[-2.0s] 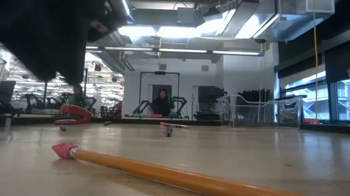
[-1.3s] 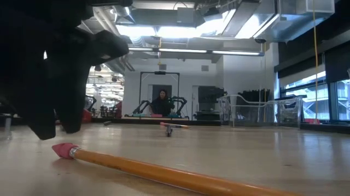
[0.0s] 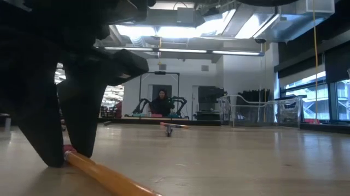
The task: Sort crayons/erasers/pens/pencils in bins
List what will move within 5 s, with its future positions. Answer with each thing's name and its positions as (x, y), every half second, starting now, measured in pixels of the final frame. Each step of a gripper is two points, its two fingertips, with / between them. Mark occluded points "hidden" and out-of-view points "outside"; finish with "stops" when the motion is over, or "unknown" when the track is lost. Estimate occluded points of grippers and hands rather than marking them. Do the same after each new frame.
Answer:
orange pencil with pink eraser cap: (112, 177) (169, 176) (174, 119) (126, 39) (59, 38) (7, 38) hidden hidden hidden hidden hidden
clear plastic bin: hidden hidden hidden (1, 76) (1, 76) (1, 77) (1, 82) (2, 87) (5, 96) stops
robot's left gripper: (76, 171)/(50, 180) (69, 174)/(67, 175) (66, 108)/(66, 108) outside outside outside outside outside outside outside outside

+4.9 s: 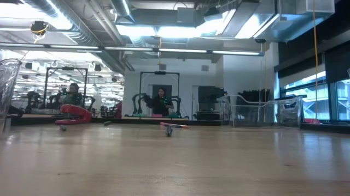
robot's right gripper: outside outside outside outside (160, 37)/(166, 44) (164, 70)/(170, 75) (163, 75)/(170, 80) (168, 92)/(174, 95) (167, 92)/(175, 96) (162, 89)/(171, 94) (168, 101)/(179, 105)

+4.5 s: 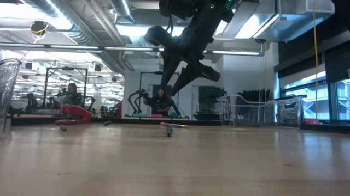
dark pen: (169, 131) (169, 131) (169, 131) (169, 131) (171, 131) (170, 131) (168, 131) (169, 131) (179, 126) (196, 103) (214, 79)
robot's right gripper: (162, 89)/(171, 94) (168, 101)/(179, 105) (166, 113)/(176, 117) (166, 122)/(176, 126) (164, 130)/(174, 133) (162, 130)/(172, 133) (157, 128)/(167, 132) (164, 131)/(167, 132) (163, 131)/(166, 132) (161, 107)/(164, 109) (191, 78)/(193, 79)

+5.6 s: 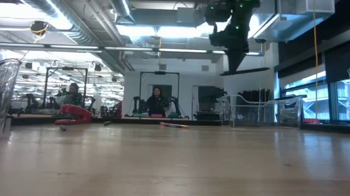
dark pen: (244, 71) (255, 84) (255, 97) (254, 111) (253, 123) stops
robot's left gripper: outside outside outside outside outside outside outside (101, 0)/outside (101, 0)/outside (96, 17)/(98, 14) (97, 17)/(98, 14)
robot's right gripper: (230, 75)/(231, 75) (242, 86)/(242, 86) (240, 102)/(240, 101) (242, 110)/(242, 110) (239, 109)/(239, 109) (236, 104)/(237, 103) (195, 71)/(196, 73) (169, 87)/(171, 88) (167, 111)/(170, 110) (165, 117)/(169, 116) (164, 122)/(169, 122)

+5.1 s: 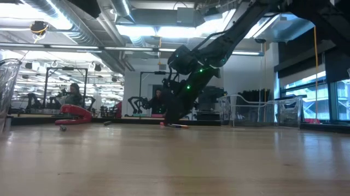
blue crayon: (174, 126) (176, 126) (175, 126) (175, 126) (173, 126) (169, 127) (165, 127) stops
orange pencil with pink eraser cap: (174, 125) (176, 125) (176, 125) (175, 125) (173, 125) (168, 126) (164, 127) stops
robot's right gripper: (165, 124)/(169, 123) (165, 124)/(170, 123) (166, 117)/(171, 115) (168, 122)/(173, 121) (171, 127)/(176, 126) (166, 128)/(171, 128) (163, 131)/(167, 130) (165, 122)/(169, 121) (163, 120)/(166, 119) (159, 117)/(163, 116) (157, 122)/(162, 121)

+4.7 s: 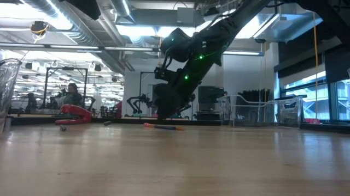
robot's right gripper: (158, 119)/(162, 117) (158, 126)/(162, 124) (157, 128)/(161, 127) (159, 130)/(163, 129) (161, 131)/(163, 131) (161, 132)/(162, 131) (160, 131)/(162, 131) (161, 133)/(164, 133) stops

